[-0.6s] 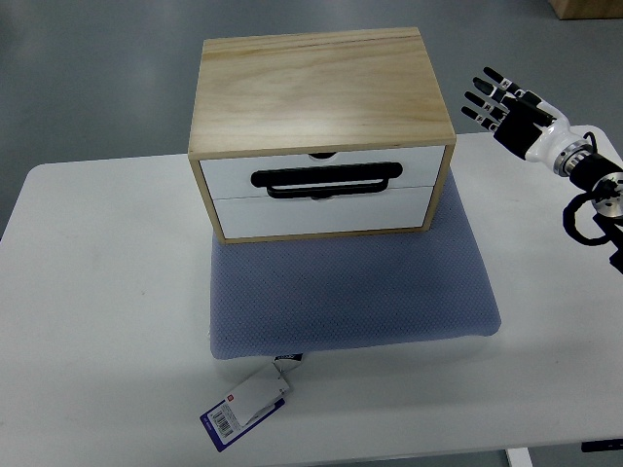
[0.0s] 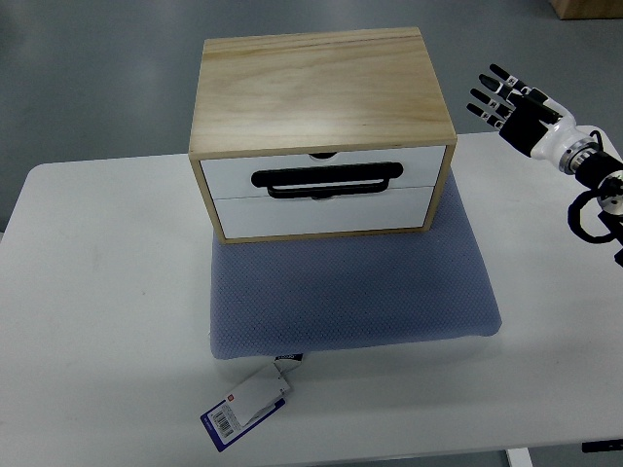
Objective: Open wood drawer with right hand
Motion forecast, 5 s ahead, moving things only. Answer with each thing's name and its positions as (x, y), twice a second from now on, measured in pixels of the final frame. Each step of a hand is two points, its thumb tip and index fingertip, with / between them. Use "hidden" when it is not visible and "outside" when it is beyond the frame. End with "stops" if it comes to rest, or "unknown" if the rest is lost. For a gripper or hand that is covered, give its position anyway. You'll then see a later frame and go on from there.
right black-and-white robot hand: (511, 97)/(492, 67) (551, 93)/(535, 59) (591, 90)/(578, 51) outside outside (484, 64)/(459, 2) (435, 181)/(377, 93) (405, 231)/(342, 150) (378, 237)/(318, 161) (371, 242)/(317, 166) (369, 246)/(320, 174)

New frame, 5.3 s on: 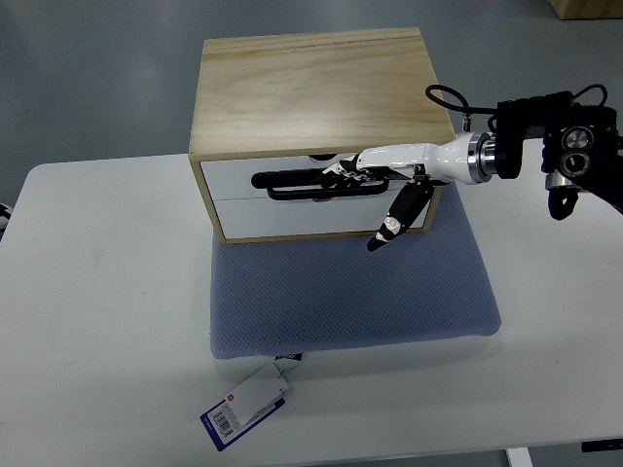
white-fronted wooden drawer with black handle: (323, 175) (323, 178) (320, 184) (323, 190) (328, 198) stops
right black-and-white robot hand: (369, 248)/(320, 180) (371, 254)/(318, 185) (366, 263)/(309, 193) (371, 279)/(308, 208) (386, 294)/(320, 225) (394, 298)/(329, 230) (401, 291)/(340, 223) (407, 284)/(352, 215) (415, 273)/(354, 202) (423, 260)/(353, 187) (484, 85)/(450, 46)

